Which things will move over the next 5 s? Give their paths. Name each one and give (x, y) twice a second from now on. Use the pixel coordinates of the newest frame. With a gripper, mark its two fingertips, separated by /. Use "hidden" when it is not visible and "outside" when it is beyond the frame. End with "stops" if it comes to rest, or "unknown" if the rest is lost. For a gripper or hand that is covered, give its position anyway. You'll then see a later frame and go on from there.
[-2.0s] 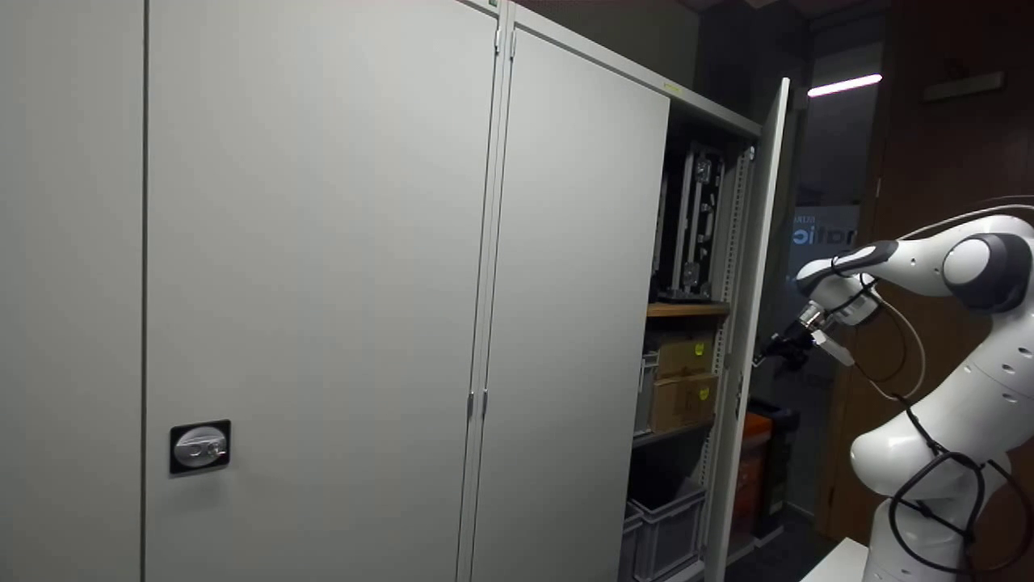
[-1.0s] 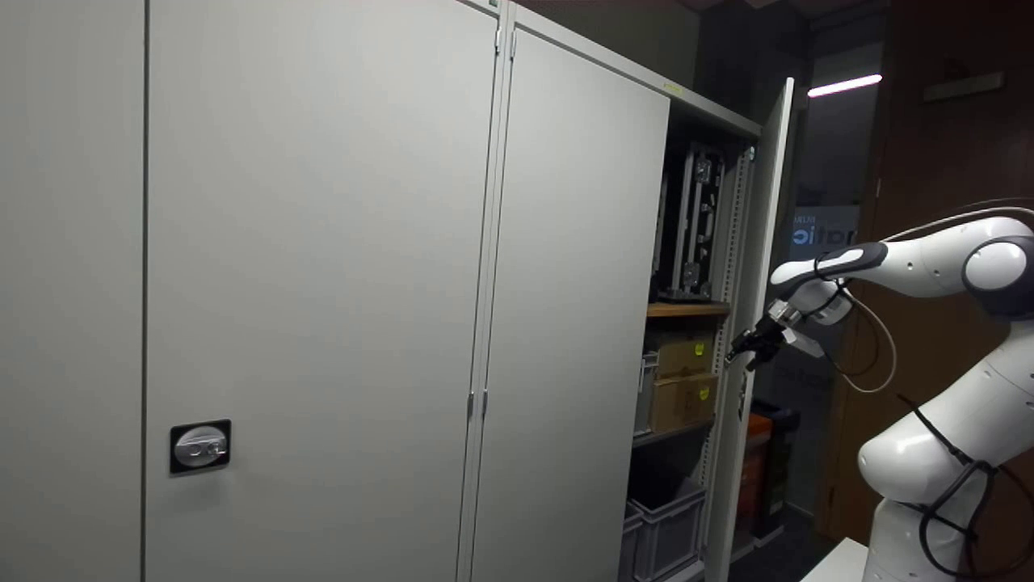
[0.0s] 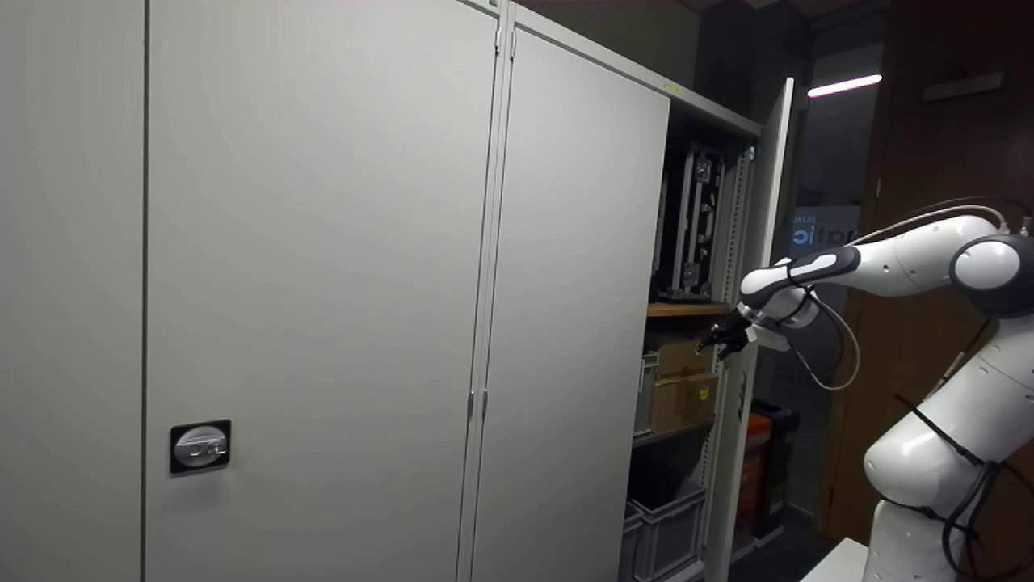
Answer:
gripper: (718, 357)/(697, 352) (703, 354)/(681, 349) (694, 353)/(670, 349) (697, 350)/(672, 346) (697, 341)/(670, 336) (695, 333)/(668, 327) (694, 327)/(667, 322) (693, 323)/(666, 317) (696, 322)/(669, 317) stops

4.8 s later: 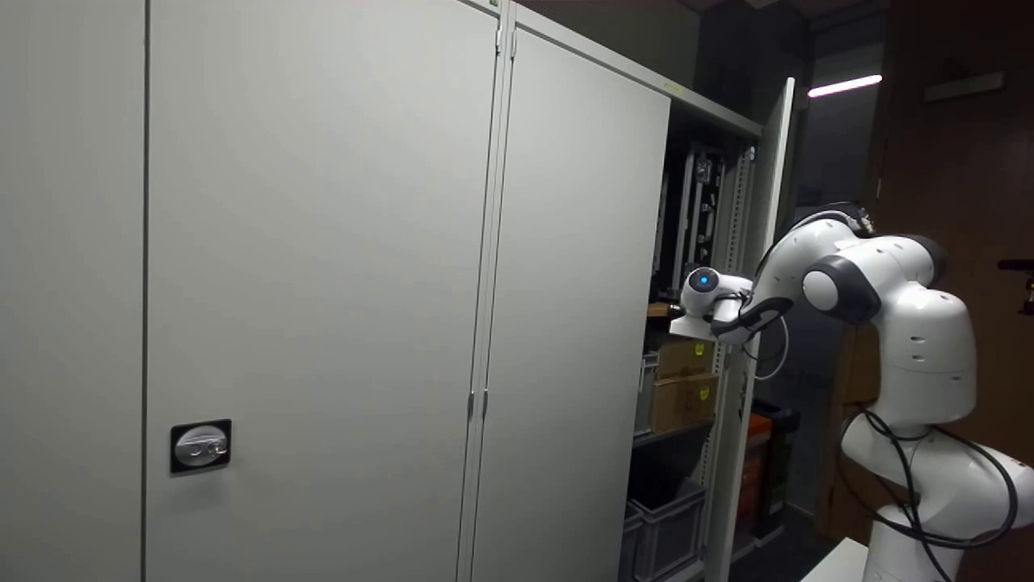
gripper: (702, 321)/(674, 317) (706, 321)/(678, 317) (708, 320)/(681, 316) (707, 319)/(680, 315) (708, 320)/(681, 316) (712, 322)/(686, 318) (718, 323)/(692, 319) (725, 325)/(699, 321) (726, 324)/(712, 323) (728, 326)/(727, 326) (736, 326)/(735, 326)

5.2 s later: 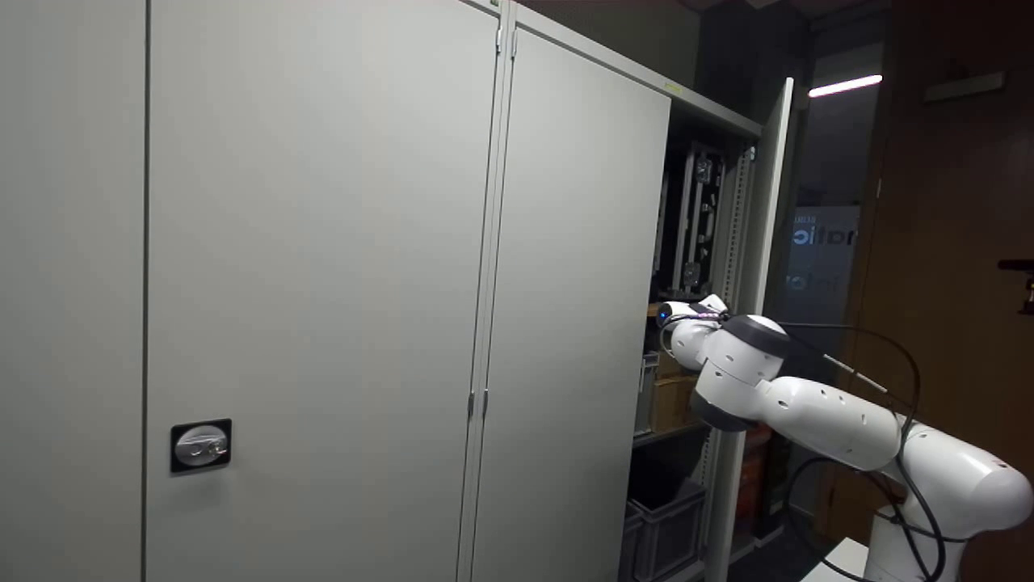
grey cabinet door with perforated lining: (743, 344) (743, 344) (745, 344) (748, 344) (751, 345) (758, 346) (764, 346) (770, 347) (776, 348) (782, 349) (789, 349)
gripper: (738, 326)/(738, 326) (744, 326)/(744, 326) (750, 326)/(750, 326) (754, 327)/(754, 327) (758, 325)/(758, 325) (771, 325)/(771, 325) (785, 328)/(785, 328) (793, 329)/(793, 329) (802, 331)/(802, 331) (814, 332)/(814, 332) (825, 334)/(825, 334)

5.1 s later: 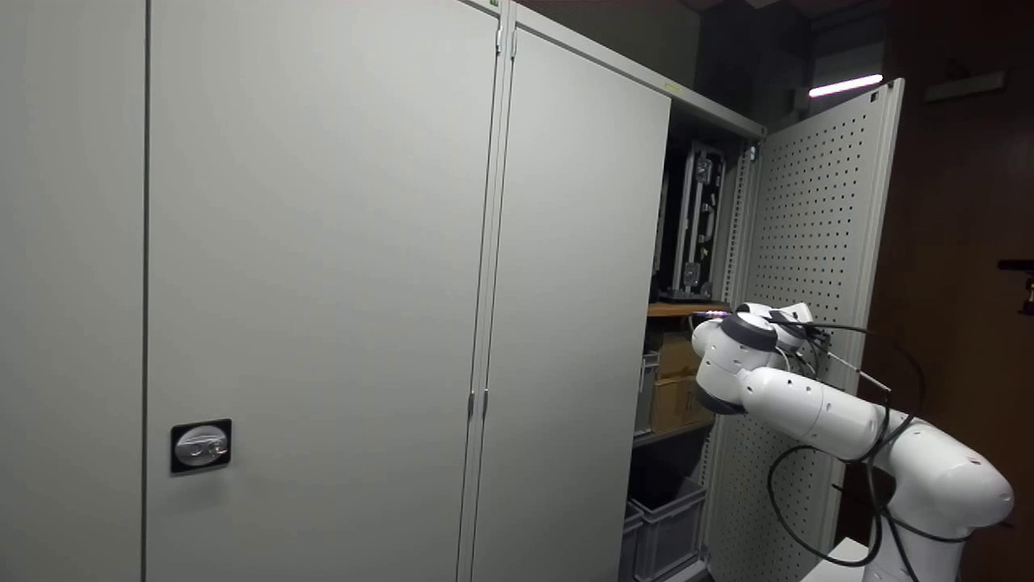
gripper: (826, 334)/(826, 334) (833, 335)/(833, 335) (833, 334)/(833, 334) (835, 334)/(835, 334) (841, 336)/(841, 336) (846, 338)/(845, 338) (847, 338)/(847, 338) (848, 336)/(848, 336) (850, 333)/(850, 333) (852, 331)/(851, 331) (842, 325)/(842, 325)

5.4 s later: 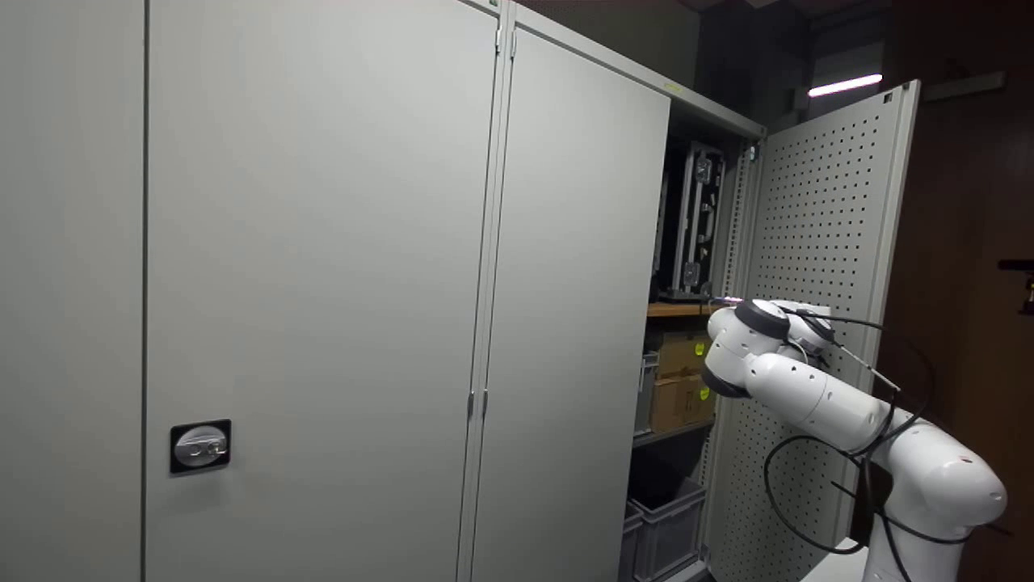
gripper: (824, 317)/(824, 317) (801, 315)/(801, 315) (780, 310)/(780, 309) (751, 311)/(751, 311) (732, 317)/(732, 316) (726, 329)/(726, 328) (725, 343)/(720, 341) (733, 341)/(725, 338) (750, 344)/(739, 341) (749, 349)/(739, 348) (749, 355)/(742, 355)

